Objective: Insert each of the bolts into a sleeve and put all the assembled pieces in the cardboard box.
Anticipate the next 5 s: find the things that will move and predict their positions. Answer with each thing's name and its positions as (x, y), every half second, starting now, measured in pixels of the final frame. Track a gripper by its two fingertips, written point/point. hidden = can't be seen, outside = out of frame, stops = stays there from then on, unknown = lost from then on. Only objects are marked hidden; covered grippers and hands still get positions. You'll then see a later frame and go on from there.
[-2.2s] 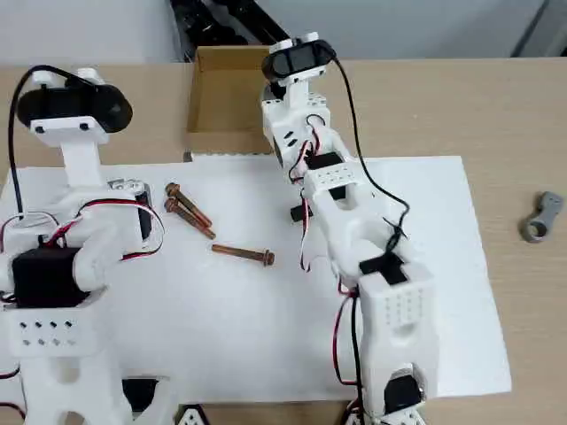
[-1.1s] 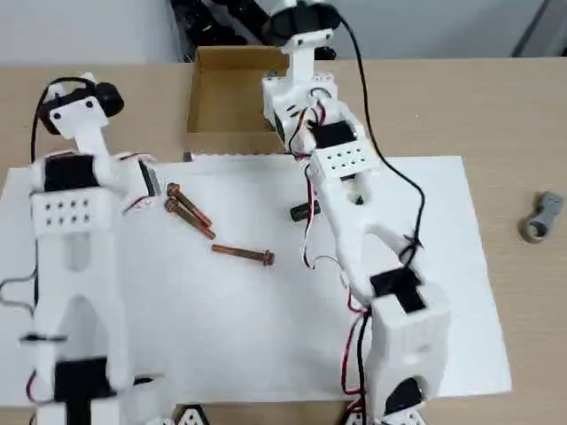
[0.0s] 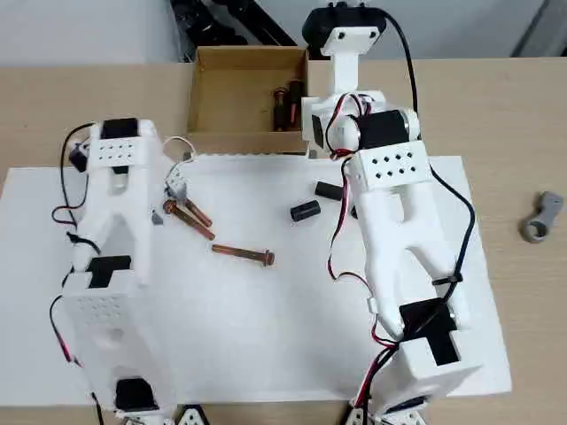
copper bolt: (188, 204) (197, 198) (193, 201) (188, 206) (159, 161) (130, 168) (123, 163) (120, 161) (120, 161) (120, 161) (146, 140)
left gripper: (160, 224)/(183, 203) (168, 230)/(190, 210) (169, 225)/(185, 211) (167, 215)/(176, 211) (149, 155)/(160, 151) (119, 157)/(132, 153) (113, 154)/(128, 150) (111, 152)/(126, 149) (111, 152)/(126, 149) (111, 152)/(126, 149) (137, 129)/(156, 125)
right gripper: (315, 119)/(346, 115) (315, 122)/(346, 119) (318, 127)/(349, 124) (322, 135)/(353, 132) (337, 169)/(367, 169) (300, 189)/(330, 197) (294, 198)/(317, 214) (293, 203)/(309, 220) (296, 204)/(305, 220) (294, 202)/(303, 217) (296, 201)/(311, 208)

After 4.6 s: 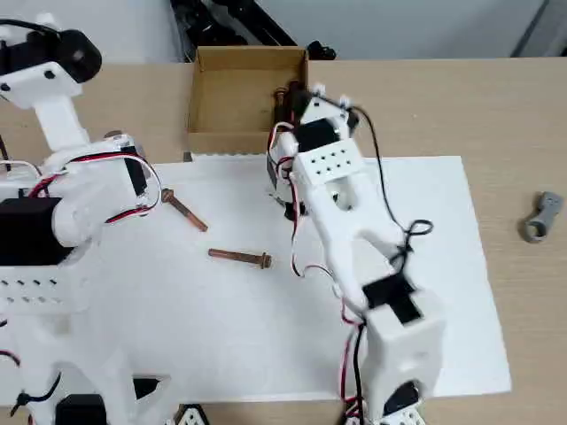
copper bolt: (120, 161) (153, 135) (186, 109) (227, 103) (279, 126) (301, 138) (301, 143) (299, 162) (297, 183) (297, 192) (291, 153)
black sleeve: (299, 209) (306, 205) (312, 201) (312, 198) (303, 197) hidden hidden hidden (296, 196) (298, 193) (291, 153)
left gripper: (111, 152)/(126, 149) (144, 123)/(163, 119) (178, 93)/(201, 89) (219, 85)/(244, 83) (272, 108)/(296, 112) (294, 120)/(317, 127) (294, 126)/(318, 131) (287, 135)/(317, 140) (279, 146)/(317, 150) (224, 132)/(255, 133) (144, 124)/(163, 124)
right gripper: (294, 202)/(303, 216) (297, 201)/(313, 206) (300, 200)/(323, 196) (298, 199)/(325, 189) (290, 200)/(315, 188) (286, 201)/(310, 187) (285, 202)/(309, 186) (285, 203)/(307, 188) (284, 203)/(305, 190) (285, 196)/(307, 186) (278, 151)/(302, 144)

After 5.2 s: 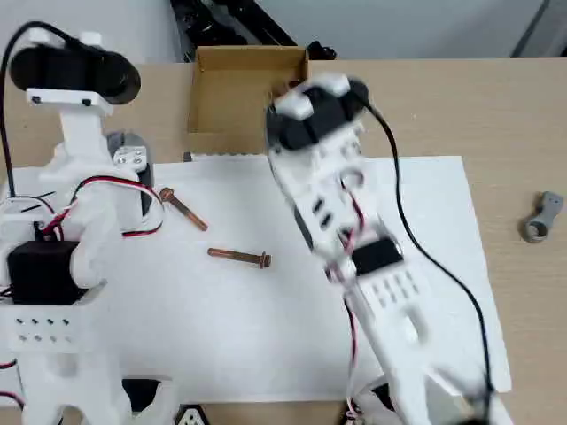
copper bolt: (283, 114) (271, 81) (271, 93) (254, 97) (236, 100) (224, 103) (213, 105) (205, 106) stops
copper bolt: (183, 210) (183, 210) (183, 210) (183, 210) (183, 210) (183, 210) (183, 210) (182, 206) (178, 184) (175, 162) (171, 145)
black sleeve: (283, 115) (272, 81) (272, 90) (254, 98) (237, 106) (224, 109) (213, 111) (205, 112) stops
left gripper: (114, 135)/(134, 135) (89, 181)/(105, 181) (89, 179)/(106, 178) (104, 195)/(128, 188) (120, 212)/(149, 197) (139, 218)/(166, 203) (158, 222)/(181, 208) (173, 219)/(193, 207) (170, 192)/(187, 183) (167, 165)/(180, 158) (164, 144)/(175, 139)
right gripper: (269, 112)/(293, 107) (261, 81)/(281, 77) (262, 93)/(284, 88) (269, 92)/(294, 87) (275, 91)/(303, 87) (289, 100)/(318, 97) (306, 112)/(334, 109) (321, 125)/(349, 123) (329, 144)/(358, 144) (337, 162)/(366, 165) (344, 179)/(372, 185)

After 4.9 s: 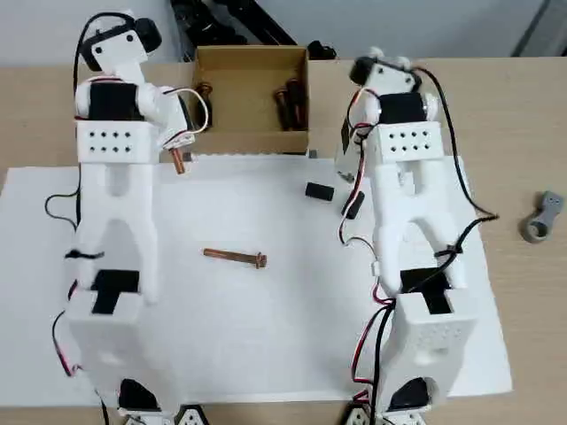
copper bolt: (172, 145) (170, 147) (168, 148) (166, 147) (164, 143) (162, 140) (170, 113) (231, 97) (280, 101) (287, 101) (281, 106)
black sleeve: (353, 205) (353, 205) (353, 205) (353, 199) (353, 185) (352, 171) (357, 177) (314, 191) (285, 193) (288, 189) (291, 189)
left gripper: (164, 143)/(175, 139) (162, 145)/(173, 140) (160, 146)/(171, 141) (158, 145)/(169, 140) (155, 139)/(167, 134) (153, 134)/(166, 129) (162, 107)/(177, 103) (221, 98)/(243, 96) (271, 106)/(293, 107) (278, 106)/(300, 108) (272, 111)/(294, 114)
right gripper: (344, 177)/(373, 182) (343, 188)/(369, 194) (342, 199)/(365, 205) (341, 202)/(363, 206) (339, 192)/(364, 193) (337, 183)/(365, 180) (342, 186)/(370, 182) (300, 201)/(327, 189) (271, 205)/(296, 186) (274, 202)/(299, 183) (276, 202)/(301, 185)

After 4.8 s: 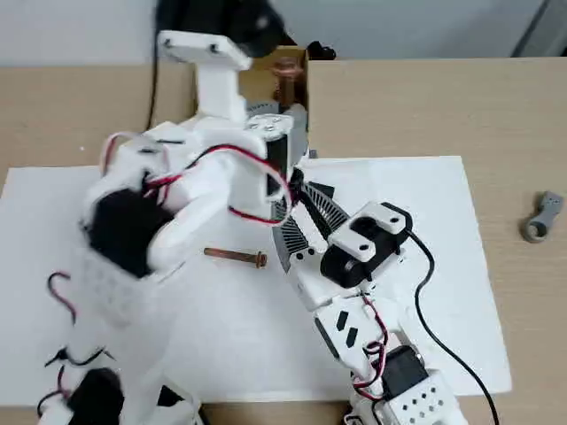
copper bolt: (286, 98) (274, 119) (299, 139) (296, 134) (287, 131) (289, 137) (292, 144) (292, 160) (291, 183) (289, 193) (282, 116)
black sleeve: (291, 187) (290, 191) hidden (291, 194) hidden hidden hidden hidden (291, 192) (289, 196) (282, 118)
left gripper: (276, 104)/(299, 106) (266, 123)/(288, 126) (290, 143)/(313, 148) (287, 136)/(309, 140) (279, 131)/(300, 134) (281, 138)/(302, 142) (283, 146)/(304, 149) (282, 154)/(309, 160) (280, 164)/(316, 173) (245, 164)/(286, 166) (127, 150)/(151, 142)
right gripper: (276, 200)/(302, 183) (276, 206)/(300, 188) (277, 209)/(300, 190) (277, 209)/(300, 190) (277, 209)/(301, 190) (278, 209)/(301, 190) (278, 209)/(301, 190) (278, 209)/(301, 190) (278, 209)/(301, 190) (275, 210)/(299, 190) (268, 120)/(293, 115)

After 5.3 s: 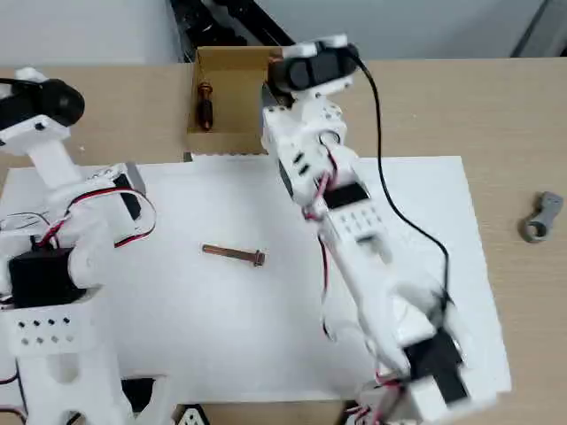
copper bolt: (277, 83) (268, 96) (261, 111) stops
copper bolt: (235, 254) (235, 254) (235, 254) (235, 254) (235, 254) (235, 254) (235, 253) (228, 232) (211, 207) (155, 207) (139, 244)
black sleeve: (277, 85) (268, 96) hidden hidden (264, 113) stops
left gripper: (112, 169)/(131, 164) (113, 176)/(132, 171) (174, 212)/(190, 210) (199, 225)/(206, 233) (224, 239)/(221, 256) (234, 244)/(230, 259) (240, 248)/(238, 258) (235, 227)/(234, 239) (214, 200)/(219, 212) (153, 195)/(168, 201) (133, 233)/(153, 238)
right gripper: (265, 85)/(288, 81) (258, 98)/(278, 92) (259, 99)/(287, 94) (330, 110)/(357, 109) (400, 121)/(426, 124) (415, 124)/(440, 128) (415, 126)/(440, 129) (413, 138)/(438, 141) (362, 157)/(389, 155) (321, 185)/(342, 171) (318, 191)/(331, 174)

